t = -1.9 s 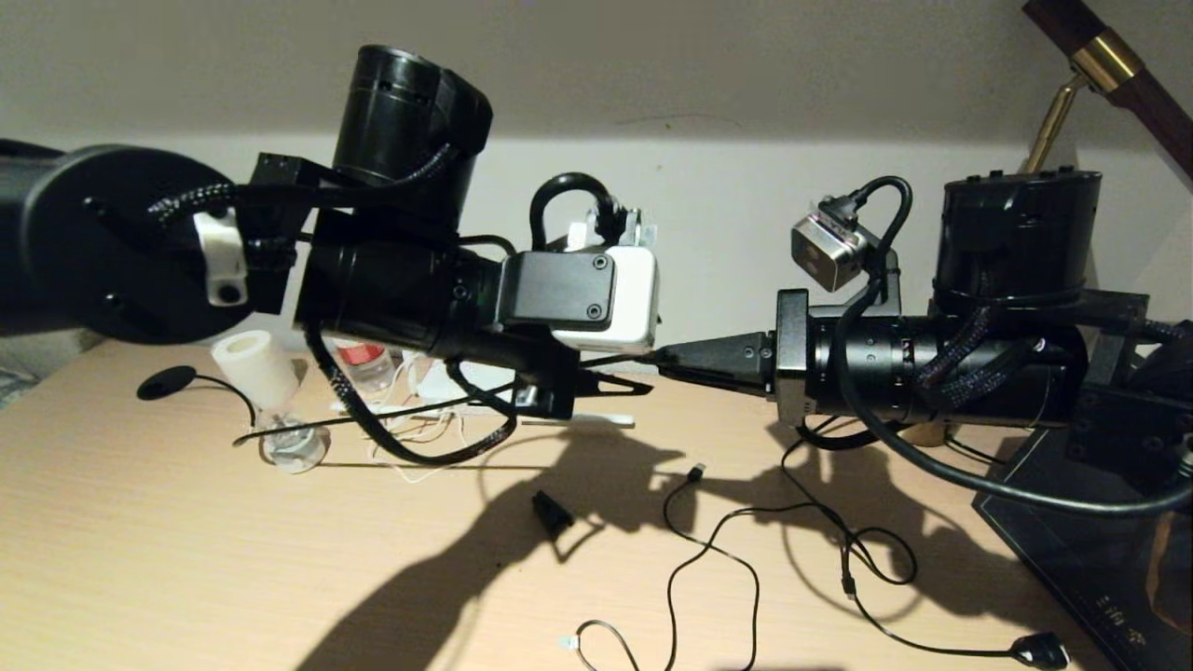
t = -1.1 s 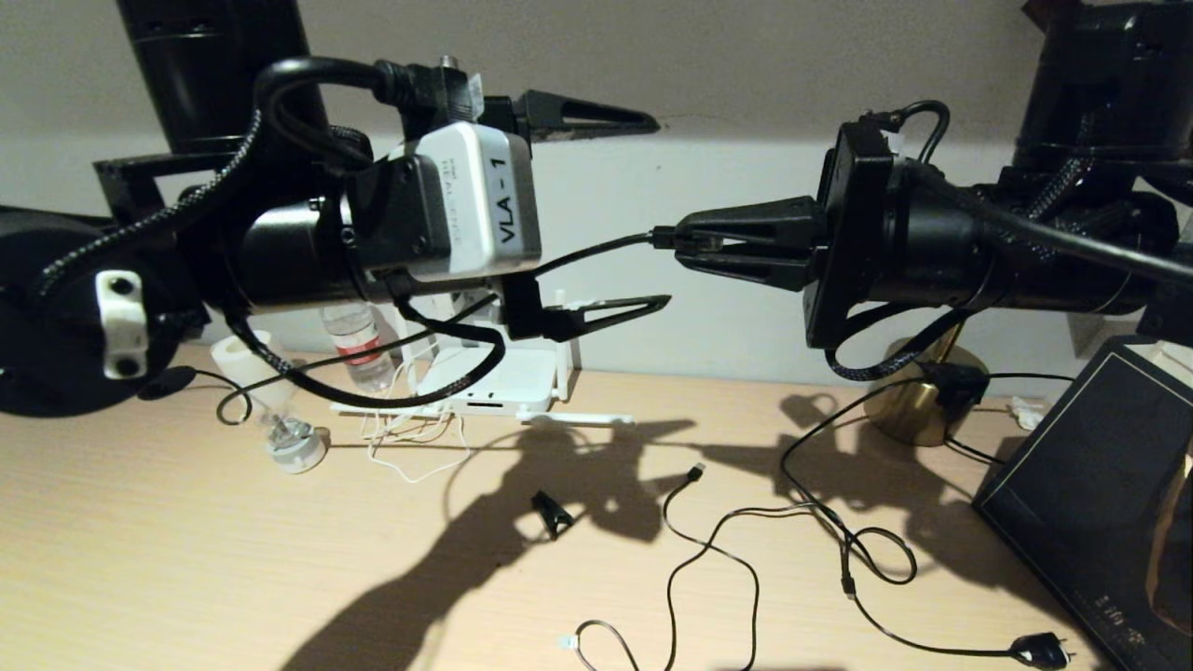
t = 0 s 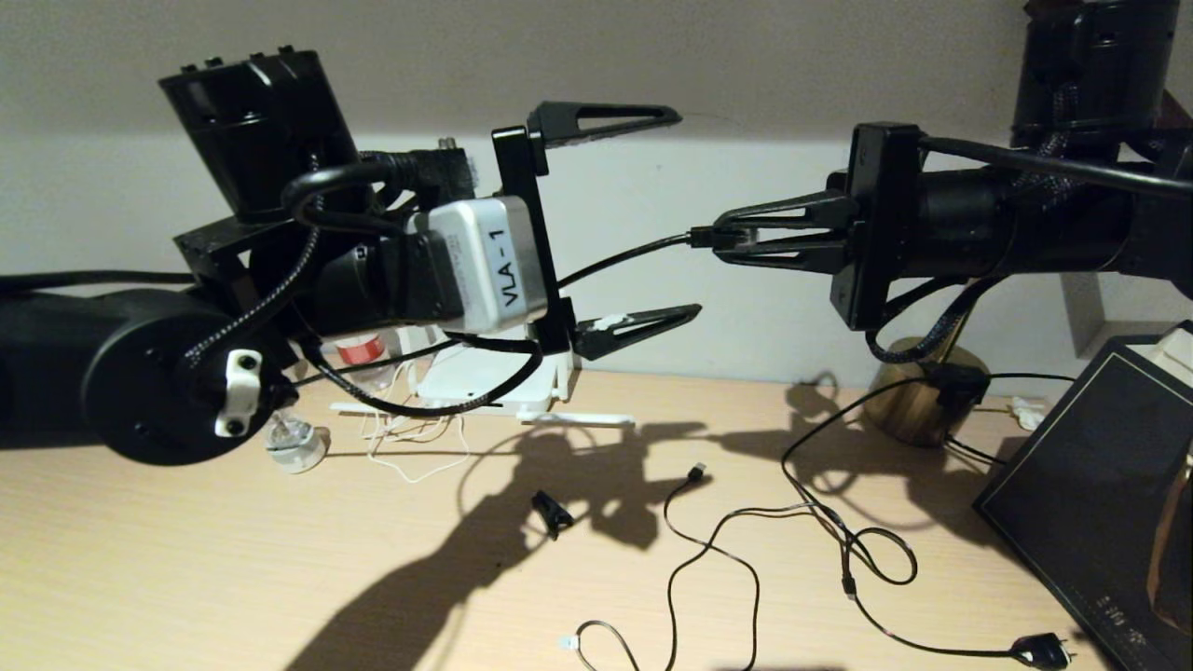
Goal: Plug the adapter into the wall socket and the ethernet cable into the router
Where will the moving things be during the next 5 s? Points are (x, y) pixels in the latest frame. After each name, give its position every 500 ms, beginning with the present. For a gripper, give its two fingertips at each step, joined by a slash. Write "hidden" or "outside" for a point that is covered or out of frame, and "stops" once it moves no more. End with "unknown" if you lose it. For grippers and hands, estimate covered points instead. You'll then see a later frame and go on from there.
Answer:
robot's left gripper: (684, 120)/(700, 313) (701, 125)/(716, 320) (700, 138)/(713, 325) (703, 116)/(717, 314) (704, 119)/(718, 317) (704, 120)/(718, 318) (709, 144)/(720, 300) (721, 228)/(721, 233) (721, 233)/(721, 238) (711, 167)/(719, 280) (702, 132)/(715, 298)
robot's right gripper: (719, 229)/(719, 244) (706, 210)/(706, 226) (715, 205)/(714, 222) (720, 207)/(719, 225) (723, 207)/(722, 225) stops

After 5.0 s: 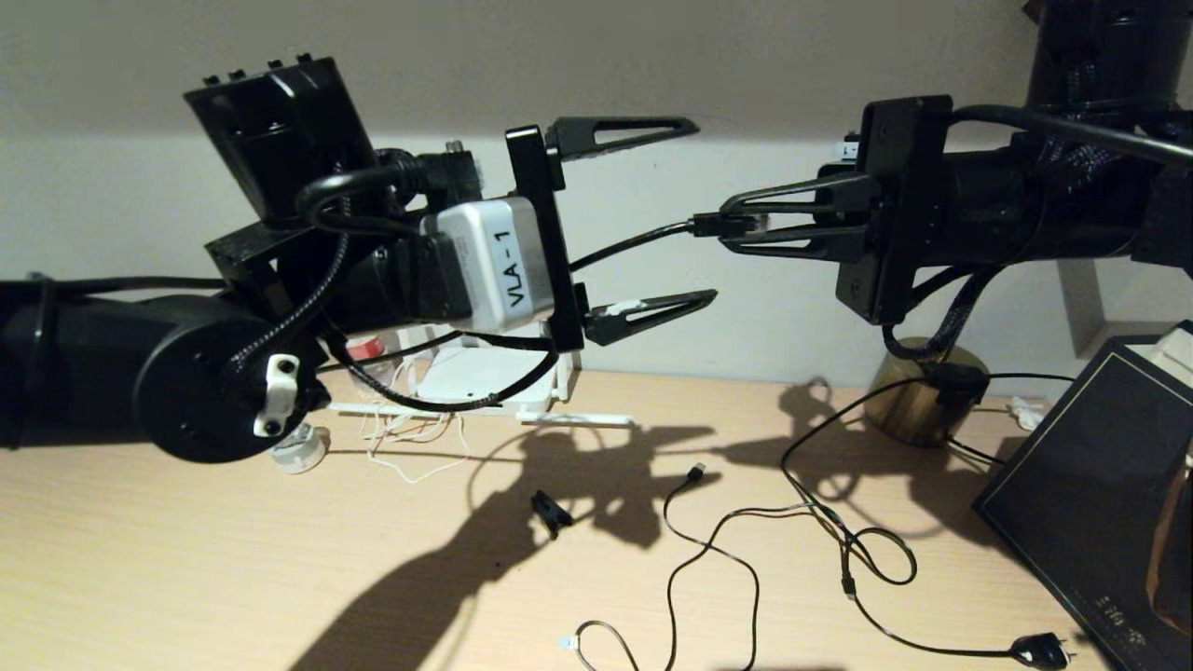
black ethernet cable: (472, 328) (472, 326) (474, 328) (474, 328) (474, 326) (477, 323) (479, 324) (467, 347) (313, 382) (255, 391) (230, 440)
robot's left gripper: (702, 132)/(715, 298) (703, 203)/(707, 239) (711, 223)/(711, 230) (707, 178)/(714, 272) (705, 138)/(718, 286) (718, 217)/(719, 223) (731, 227)/(731, 233) (711, 262)/(711, 267) (499, 235)/(501, 239) (383, 234)/(386, 235) (376, 337)/(379, 337)
robot's right gripper: (726, 215)/(725, 233) (726, 215)/(725, 233) (725, 216)/(724, 234) (728, 215)/(727, 233) (733, 212)/(731, 231) (732, 211)/(731, 229) (731, 215)/(730, 233) (738, 162)/(731, 278) (854, 141)/(844, 235) (1081, 378)/(1082, 378) outside

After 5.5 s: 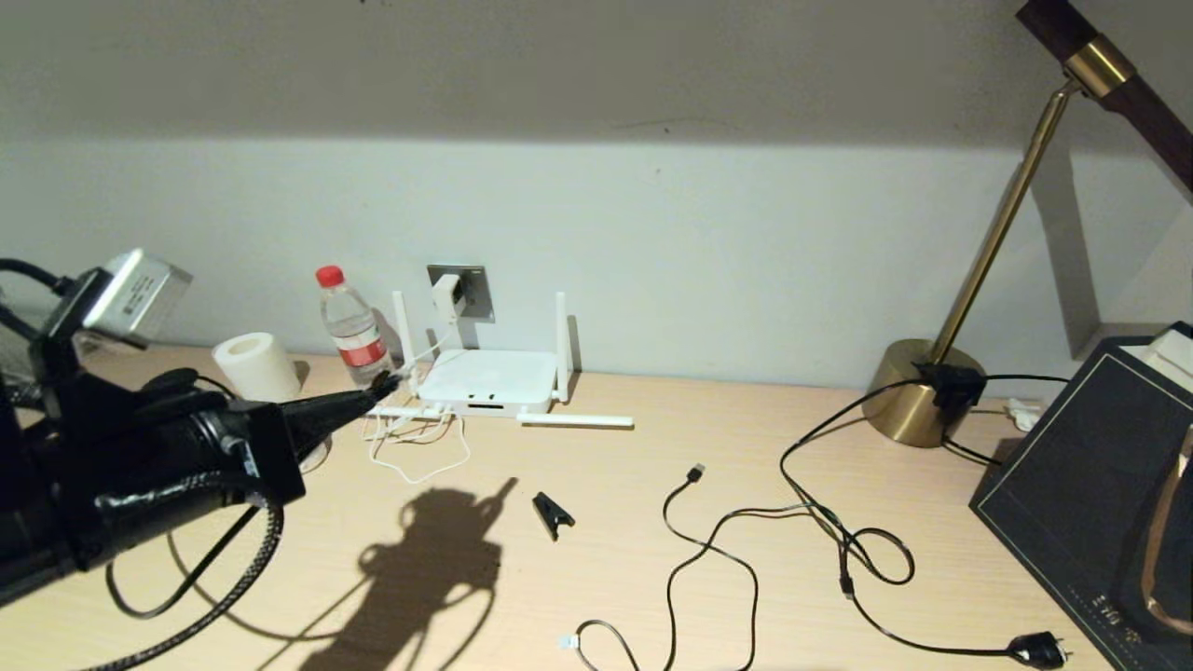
black ethernet cable: (209, 488) (223, 524) (244, 536) (236, 543) (226, 535) (240, 520) (252, 507) (256, 507) (261, 506) (266, 505) (270, 503)
robot's left gripper: (361, 390)/(364, 391) (382, 444)/(384, 444) (404, 443)/(406, 443) (390, 465)/(393, 465) (381, 440)/(384, 441) (379, 432)/(382, 432) (411, 403)/(413, 403) (433, 408)/(436, 408) (445, 417)/(447, 417) (457, 422)/(459, 422) (463, 421)/(465, 421)

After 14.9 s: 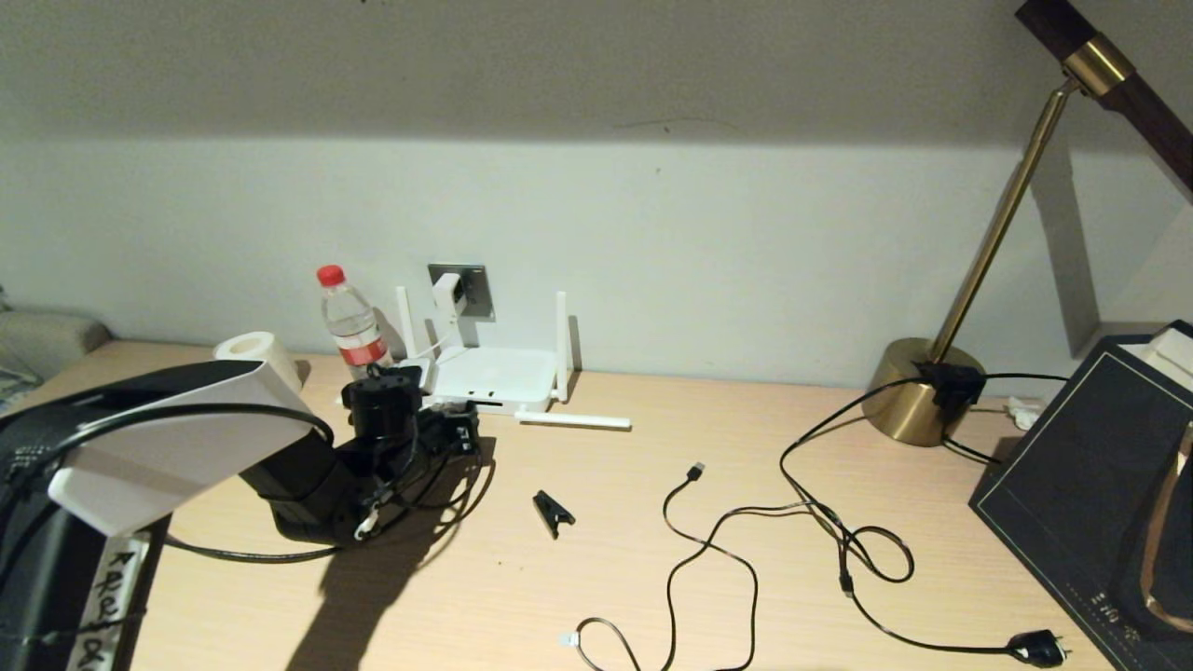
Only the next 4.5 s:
robot's left gripper: (470, 412)/(472, 412) (467, 410)/(469, 410) (466, 407)/(468, 407) (466, 407)/(468, 407) (465, 408)/(469, 408) (449, 410)/(487, 412) (434, 419)/(491, 424) (401, 361)/(444, 367) (243, 399)/(245, 400) outside

